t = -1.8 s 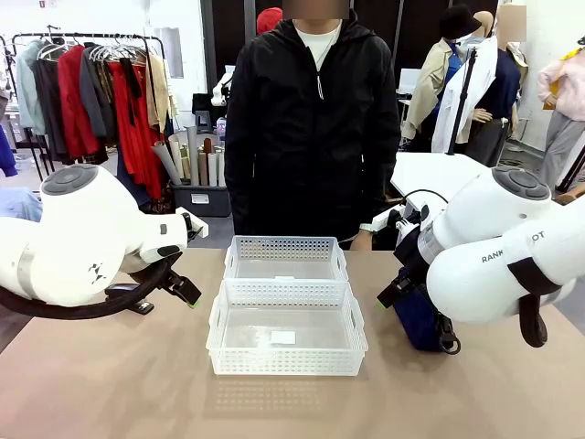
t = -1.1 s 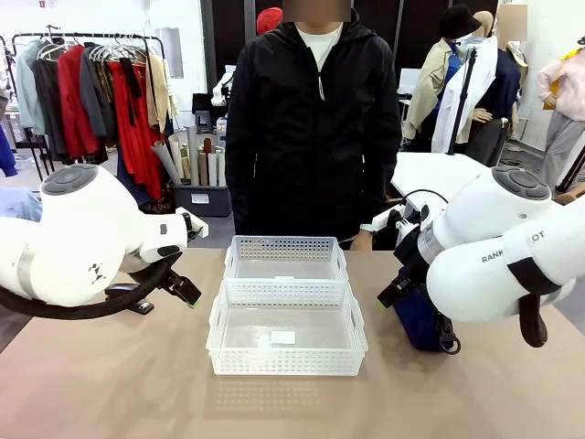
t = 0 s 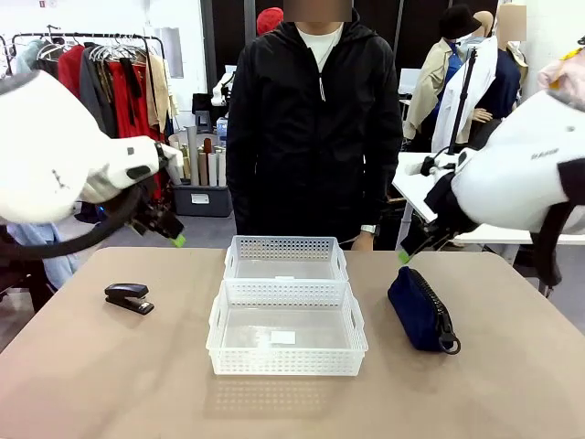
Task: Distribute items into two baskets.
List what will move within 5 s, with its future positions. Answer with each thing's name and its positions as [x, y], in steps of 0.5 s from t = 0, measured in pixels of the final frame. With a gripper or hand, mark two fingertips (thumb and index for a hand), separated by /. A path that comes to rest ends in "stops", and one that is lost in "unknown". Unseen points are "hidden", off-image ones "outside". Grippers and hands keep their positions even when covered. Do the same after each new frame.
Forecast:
hand on the right: [352, 254]/[358, 263] [354, 254]/[360, 263] [355, 254]/[361, 263] [354, 250]/[360, 259] [348, 235]/[352, 241] [374, 155]/[375, 165] [377, 205]/[405, 220] [372, 208]/[401, 225] [369, 212]/[398, 230] [371, 214]/[399, 233] [373, 215]/[401, 236]
robot's left gripper: [180, 244]/[148, 232] [126, 208]/[93, 199] [75, 175]/[42, 174] [60, 195]/[29, 201] [46, 196]/[16, 206] stops
robot's right gripper: [433, 248]/[402, 260] [480, 219]/[449, 225] [536, 200]/[506, 198] [565, 195]/[539, 184] [576, 199]/[555, 188] [581, 202]/[559, 191] [581, 202]/[560, 191] [581, 202]/[560, 191] [581, 202]/[560, 191] [578, 203]/[556, 193] [514, 231]/[492, 227]

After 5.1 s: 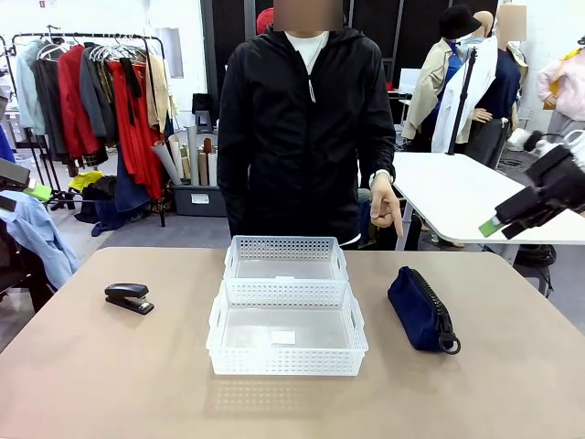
navy blue zipper pouch: [421, 311] [421, 311] [421, 311] [421, 311] [421, 311] [421, 311] [421, 311] [421, 311] [420, 312] [437, 295] [482, 253]
hand on the right: [374, 216]/[401, 237] [374, 217]/[402, 238] [375, 217]/[402, 239] [375, 218]/[401, 240] [374, 218]/[400, 240] [374, 218]/[399, 240] [374, 217]/[398, 239] [372, 221]/[394, 241] [364, 242]/[377, 255] [359, 254]/[366, 264] [357, 255]/[363, 264]
robot's right gripper: [504, 236]/[482, 233] [489, 253]/[461, 259] [480, 269]/[446, 277] [467, 290]/[430, 295] [455, 309]/[418, 315] [444, 311]/[409, 317] [437, 310]/[406, 316] [428, 314]/[414, 316] [423, 315]/[421, 315] [423, 314]/[421, 314] [464, 258]/[462, 259]

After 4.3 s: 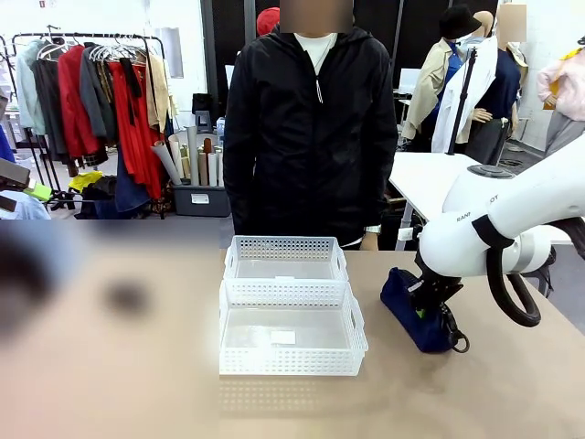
navy blue zipper pouch: [419, 312] [464, 270] [509, 228] [536, 214] [553, 209] [553, 209] [553, 209] [553, 209] [553, 209] [549, 212] [525, 225]
hand on the left: outside outside outside outside outside [296, 201]/[292, 209] [315, 174]/[306, 184] [307, 199]/[290, 212] [304, 201]/[288, 215] stops
hand on the right: [360, 254]/[367, 263] [358, 255]/[364, 264] [355, 255]/[362, 264] [356, 256]/[362, 265] [357, 256]/[363, 265] [358, 256]/[364, 265] [356, 255]/[362, 264] [352, 254]/[358, 263] stops
robot's right gripper: [423, 315]/[421, 315] [438, 284]/[436, 284] [511, 231]/[508, 231] [563, 213]/[561, 213] [563, 215]/[561, 215] [563, 214]/[561, 215] [563, 214]/[561, 215] [563, 214]/[561, 215] [563, 214]/[561, 215] [561, 216]/[558, 216] [542, 229]/[540, 229]

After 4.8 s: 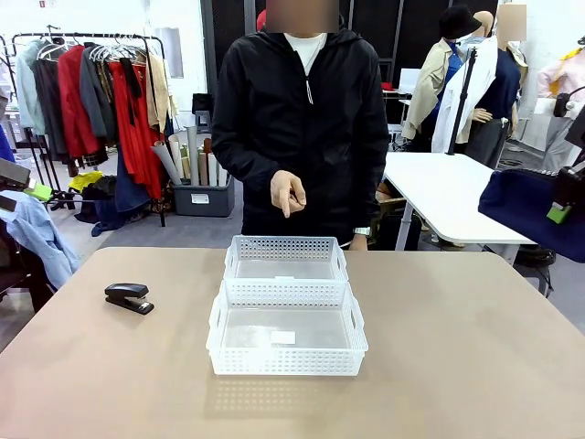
navy blue zipper pouch: [544, 215] [496, 239] [448, 263] [405, 272] [382, 276] [441, 269] [500, 261] [509, 258] stops
hand on the left: [303, 203]/[287, 217] [305, 205]/[288, 219] [306, 207]/[290, 221] [304, 205]/[298, 214] [317, 193]/[301, 165] [315, 199]/[298, 174] [314, 205]/[295, 182] [315, 206]/[297, 185] [318, 208]/[301, 188] [319, 209]/[303, 189] [311, 190]/[301, 182]
robot's right gripper: [553, 221]/[551, 222] [513, 243]/[511, 244] [452, 269]/[451, 270] [409, 276]/[409, 278] [369, 286]/[368, 288] [390, 284]/[390, 286] [526, 263]/[526, 265] stops

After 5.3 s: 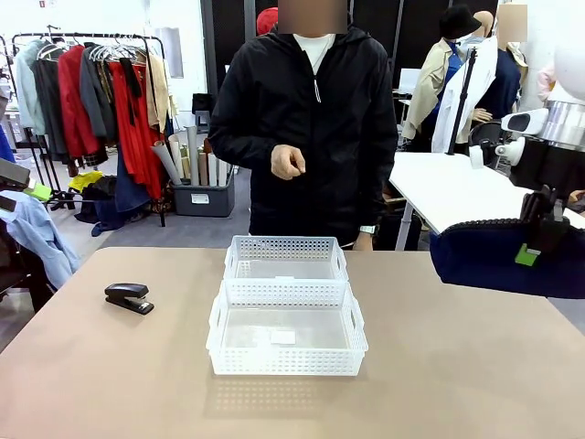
navy blue zipper pouch: [513, 258] [513, 258] [486, 250] [440, 236] [390, 222] [346, 229] [314, 234] [296, 236] [291, 241] [288, 245] [288, 250]
hand on the left: [303, 171]/[298, 174] [301, 188]/[287, 204] [299, 195]/[282, 217] stops
robot's right gripper: [522, 264]/[523, 266] [522, 264]/[523, 266] [517, 263]/[518, 264] [453, 240]/[454, 242] [398, 227]/[399, 228] [355, 231]/[355, 233] [320, 238]/[320, 239] [304, 238]/[305, 239] [299, 242]/[300, 243] [299, 249]/[299, 251] [300, 252]/[300, 253]

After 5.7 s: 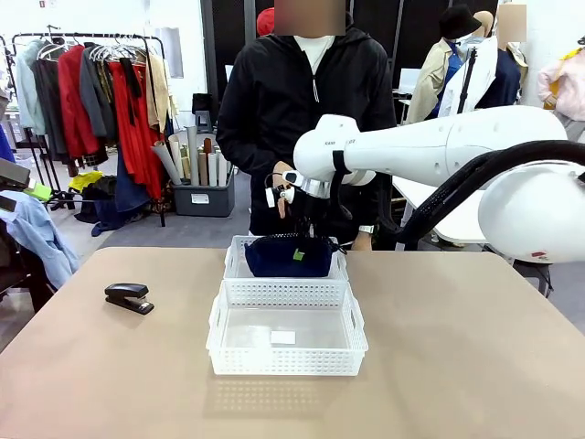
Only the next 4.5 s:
hand on the left: [299, 198]/[282, 218] [284, 220]/[282, 231] outside outside outside outside outside outside outside outside
robot's right gripper: [298, 258]/[298, 259] [299, 268]/[299, 269] [298, 270]/[298, 273] [295, 265]/[298, 276] [297, 242]/[302, 259] [298, 238]/[304, 254] [299, 240]/[305, 256] [299, 240]/[305, 256] [303, 215]/[306, 232] [356, 180]/[357, 196]

